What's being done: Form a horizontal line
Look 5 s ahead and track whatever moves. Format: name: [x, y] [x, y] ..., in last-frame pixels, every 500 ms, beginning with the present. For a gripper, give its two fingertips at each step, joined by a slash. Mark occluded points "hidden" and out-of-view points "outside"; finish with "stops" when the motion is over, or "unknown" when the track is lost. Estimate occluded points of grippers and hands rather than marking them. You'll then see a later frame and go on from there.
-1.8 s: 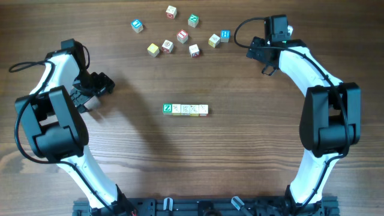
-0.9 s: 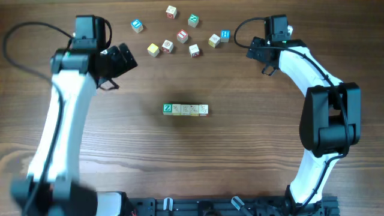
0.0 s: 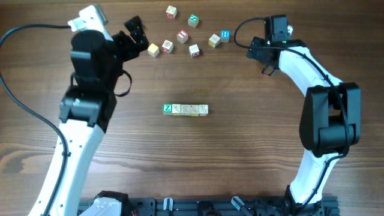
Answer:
robot's left gripper: [108, 31]/[138, 19] [143, 38]/[175, 34] [153, 45]/[184, 48] [124, 85]/[151, 85] [120, 101]/[146, 103] [117, 104]/[143, 109] [115, 105]/[141, 110] [125, 116]/[150, 116] [105, 117]/[129, 111] [103, 118]/[127, 111] [100, 117]/[129, 112]

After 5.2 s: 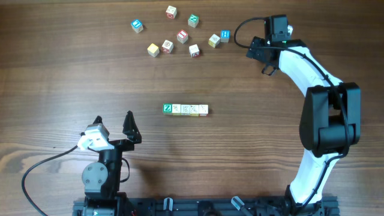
robot's right gripper: [255, 50]/[280, 59] [255, 50]/[280, 59] [257, 39]/[283, 48] outside/[321, 11] [279, 13]/[310, 26] [262, 32]/[289, 42] [260, 79]/[286, 87] [265, 109]/[290, 116] [268, 111]/[293, 118] [287, 105]/[313, 114] [298, 104]/[324, 114]

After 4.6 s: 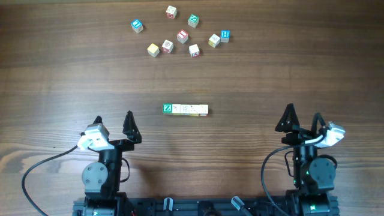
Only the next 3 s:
robot's right gripper: [291, 105]/[316, 113] [298, 104]/[324, 114] stops

